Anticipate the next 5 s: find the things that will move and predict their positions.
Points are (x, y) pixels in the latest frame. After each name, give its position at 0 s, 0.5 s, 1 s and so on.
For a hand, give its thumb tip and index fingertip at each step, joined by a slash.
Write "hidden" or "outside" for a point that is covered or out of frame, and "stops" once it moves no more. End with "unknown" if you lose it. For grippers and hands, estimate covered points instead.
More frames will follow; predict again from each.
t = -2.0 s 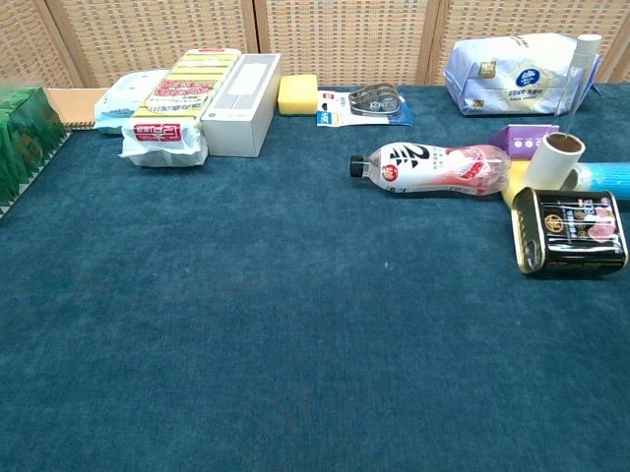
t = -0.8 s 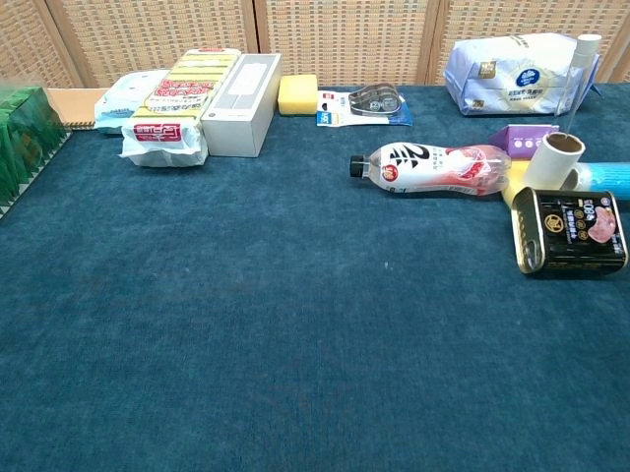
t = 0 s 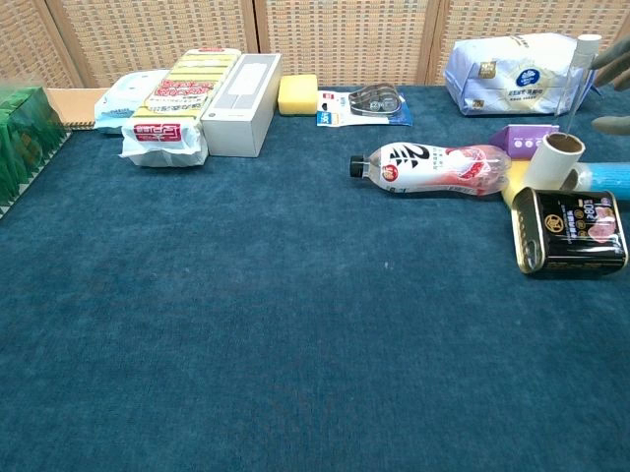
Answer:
clear test tube with white cap: (567, 114) (567, 114) (566, 116) (566, 115) (566, 116) (564, 112) (565, 91) (581, 55) (592, 23) (599, 8) (615, 33)
five-fingered robot hand: (594, 124)/(593, 66) (569, 132)/(568, 84) (555, 130)/(555, 92) (553, 128)/(556, 97) (553, 122)/(562, 97) (549, 117)/(562, 93) (554, 94)/(567, 69) (569, 48)/(586, 20) (592, 11)/(608, 2) outside outside

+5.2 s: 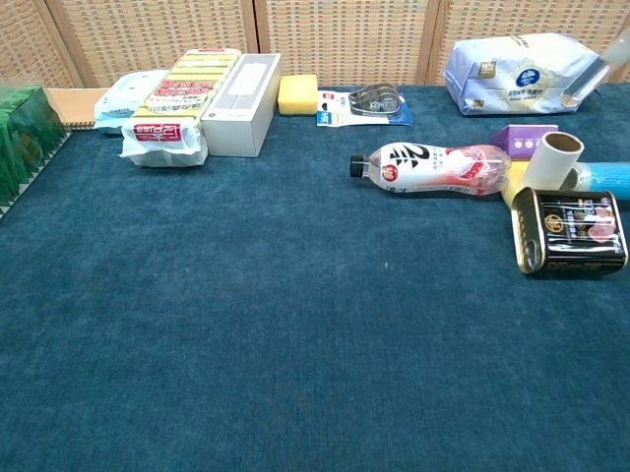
clear test tube with white cap: (622, 47) (612, 88) (618, 111) (624, 99) (626, 103) (628, 148) (626, 157) (624, 140) (623, 124) (611, 92) (594, 41)

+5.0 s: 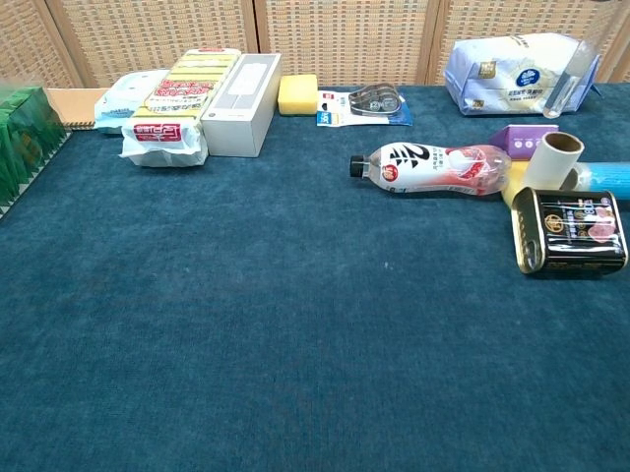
clear test tube with white cap: (594, 41) (612, 47) (613, 62) (612, 57) (598, 64) (582, 77) (567, 97) (562, 111) (569, 120) stops
five-fingered robot hand: outside (589, 1)/(620, 0) (586, 26)/(624, 4) (582, 18)/(621, 0) (568, 30)/(605, 11) (546, 58)/(580, 41) (531, 81)/(561, 66) (528, 94)/(556, 82) (538, 104)/(559, 92) (542, 111)/(548, 92) (546, 117)/(545, 75)

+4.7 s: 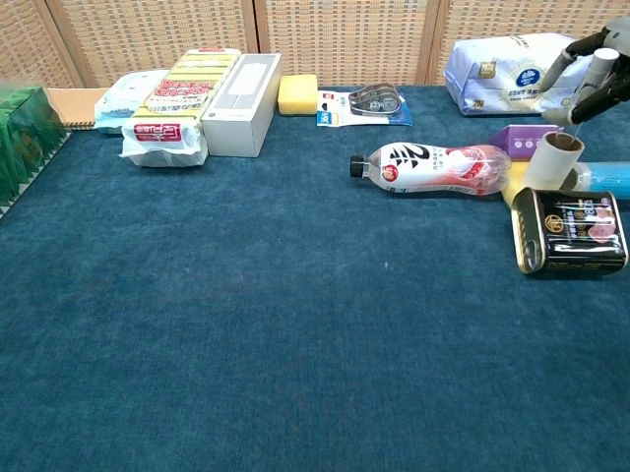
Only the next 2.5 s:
clear test tube with white cap: (573, 123) (571, 121) (578, 121) (586, 122) (574, 123) (574, 123)
five-fingered robot hand: (543, 114)/(542, 89) (549, 116)/(549, 66) (563, 103)/(565, 46) outside outside outside

